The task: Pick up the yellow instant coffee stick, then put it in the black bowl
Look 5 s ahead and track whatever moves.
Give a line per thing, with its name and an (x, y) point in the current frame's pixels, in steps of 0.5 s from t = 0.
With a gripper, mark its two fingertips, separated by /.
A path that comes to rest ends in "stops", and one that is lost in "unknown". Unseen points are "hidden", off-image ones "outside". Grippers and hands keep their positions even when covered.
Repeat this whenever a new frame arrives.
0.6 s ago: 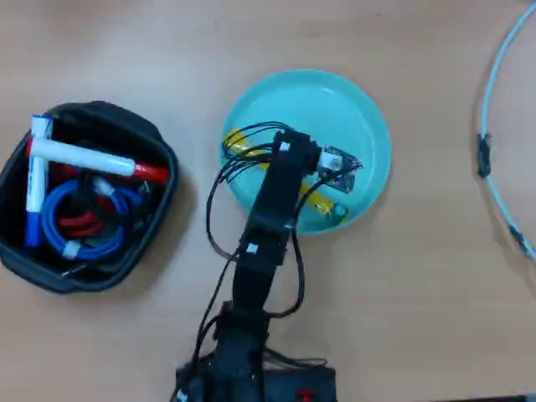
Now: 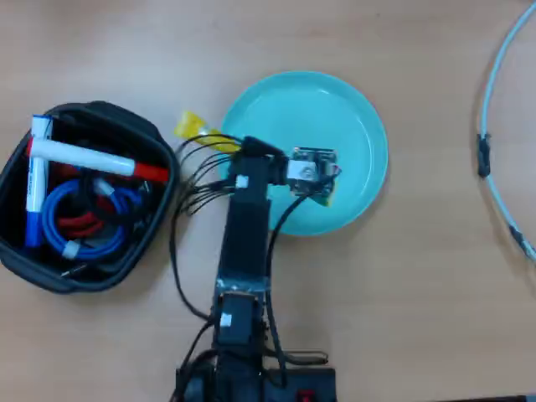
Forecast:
yellow instant coffee stick: (257, 161) (192, 173) (126, 185) (72, 197) (66, 211) (68, 219) (73, 222) (77, 223) (81, 224) stops
white marker with red cap: (98, 160) (98, 160) (98, 160) (98, 159) (99, 154) (105, 143) (109, 137) stops
gripper: (253, 157)/(252, 159) (171, 144)/(171, 146) (95, 172)/(95, 174) (54, 186)/(55, 188) (57, 208)/(57, 208) (33, 188)/(58, 208) (67, 208)/(90, 228) (72, 202)/(96, 224) (137, 155)/(155, 181) (215, 180)/(223, 206) (234, 224)/(234, 248)

